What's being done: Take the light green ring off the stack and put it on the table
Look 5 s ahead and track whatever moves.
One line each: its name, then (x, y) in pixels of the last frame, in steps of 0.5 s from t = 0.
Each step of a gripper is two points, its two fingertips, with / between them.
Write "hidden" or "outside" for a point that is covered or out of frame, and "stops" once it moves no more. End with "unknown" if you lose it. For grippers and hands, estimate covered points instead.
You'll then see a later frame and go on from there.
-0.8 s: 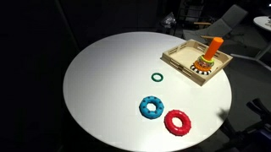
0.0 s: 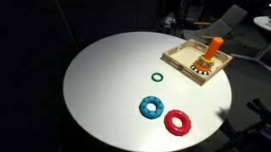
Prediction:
gripper: outside outside outside outside outside/(265, 27) (258, 41)/(237, 41) (242, 52)/(223, 52) (233, 57)/(215, 56) (222, 60)/(205, 60) (215, 61)/(199, 61) (211, 61)/(195, 60)

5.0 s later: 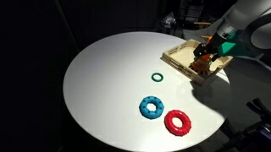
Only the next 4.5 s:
light green ring: (204, 58) (203, 56) (202, 54) (202, 48) (202, 36) (205, 37) (209, 53) (212, 66) (204, 76) (192, 92)
orange peg stacking toy: (204, 57) (202, 56) (201, 56) (199, 55) (198, 55) stops
gripper: (211, 61)/(195, 60) (209, 58)/(195, 58) (208, 56)/(196, 56) (208, 49)/(195, 48) (207, 37)/(194, 36) (206, 36)/(192, 34) (212, 57)/(198, 55) (218, 69)/(204, 67) (213, 73)/(199, 72) (216, 74)/(199, 73)

